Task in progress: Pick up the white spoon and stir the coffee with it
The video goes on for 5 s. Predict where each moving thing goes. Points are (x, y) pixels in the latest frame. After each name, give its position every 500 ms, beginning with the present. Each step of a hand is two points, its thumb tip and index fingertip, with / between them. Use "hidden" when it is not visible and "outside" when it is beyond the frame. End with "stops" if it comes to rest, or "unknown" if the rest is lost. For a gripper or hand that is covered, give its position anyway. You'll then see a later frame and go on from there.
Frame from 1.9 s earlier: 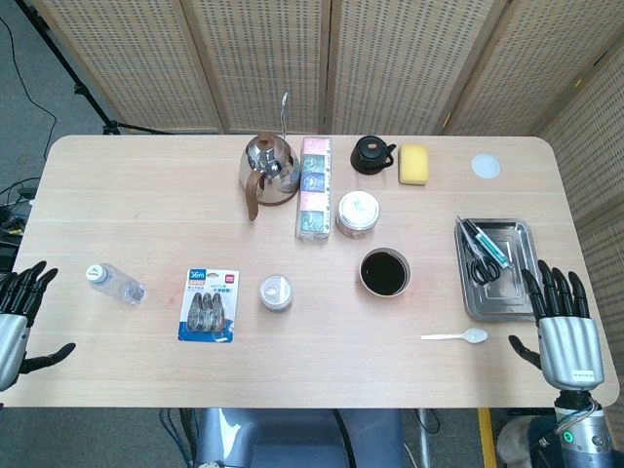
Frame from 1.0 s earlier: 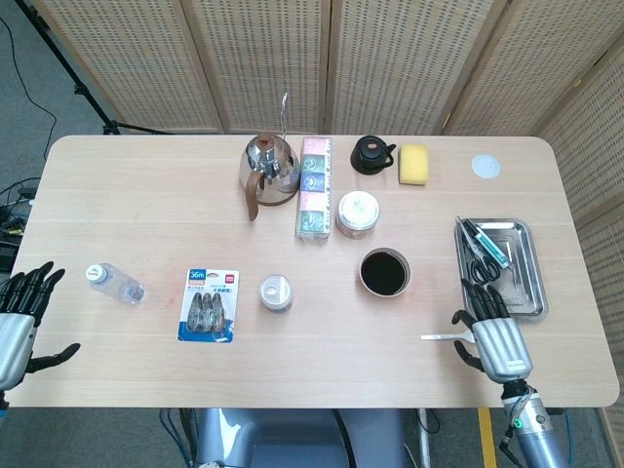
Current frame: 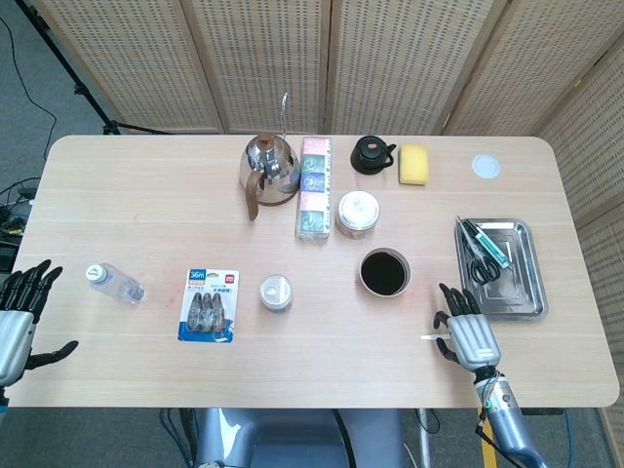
white plastic spoon: (458, 336) (458, 336) (458, 336) (457, 335) (456, 332) (454, 327) (448, 319) (441, 303) (411, 290) (371, 280) (368, 269)
right robot hand: (438, 339)/(436, 327) (435, 341)/(433, 329) (433, 341)/(432, 331) (433, 340)/(431, 332) (433, 340)/(431, 332) (433, 336)/(431, 330) (427, 329)/(424, 320) (423, 312)/(421, 304) (399, 293)/(397, 285) (363, 280)/(361, 271) (359, 268)/(356, 259)

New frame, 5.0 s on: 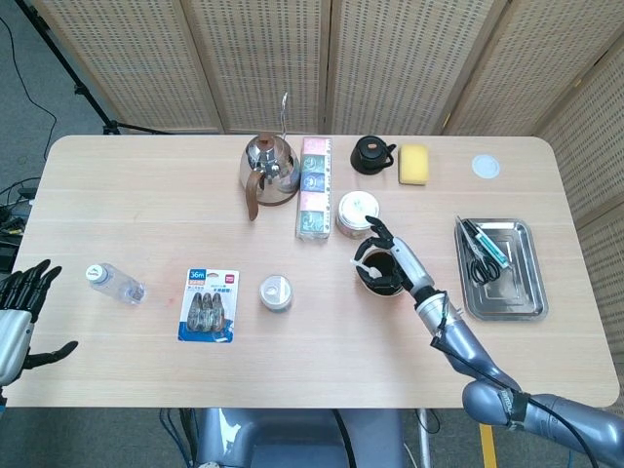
white plastic spoon: (368, 269) (372, 271) (378, 268) (381, 261) (386, 262) (382, 268) (387, 260) (397, 264) (390, 267) (394, 261) (401, 267)
right robot hand: (359, 268)/(356, 259) (364, 271)/(361, 262) (369, 268)/(366, 259) (375, 261)/(372, 251) (383, 264)/(381, 253) (378, 271)/(375, 261) (383, 262)/(380, 251) (395, 264)/(393, 253) (389, 268)/(387, 258) (394, 256)/(394, 246) (403, 262)/(402, 252)

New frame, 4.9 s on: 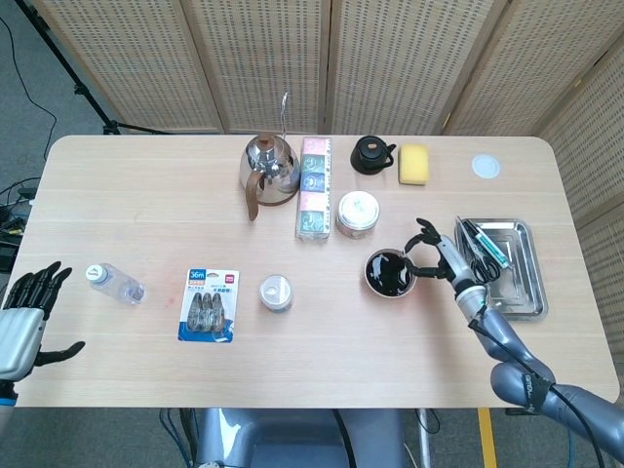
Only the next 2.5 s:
white plastic spoon: (404, 267) (388, 268) (398, 259) (403, 272) (388, 280) (376, 286)
right robot hand: (407, 261)/(406, 251) (387, 266)/(385, 256) (398, 252)/(397, 242) (407, 266)/(405, 257) (413, 280)/(415, 242) (417, 291)/(424, 229)

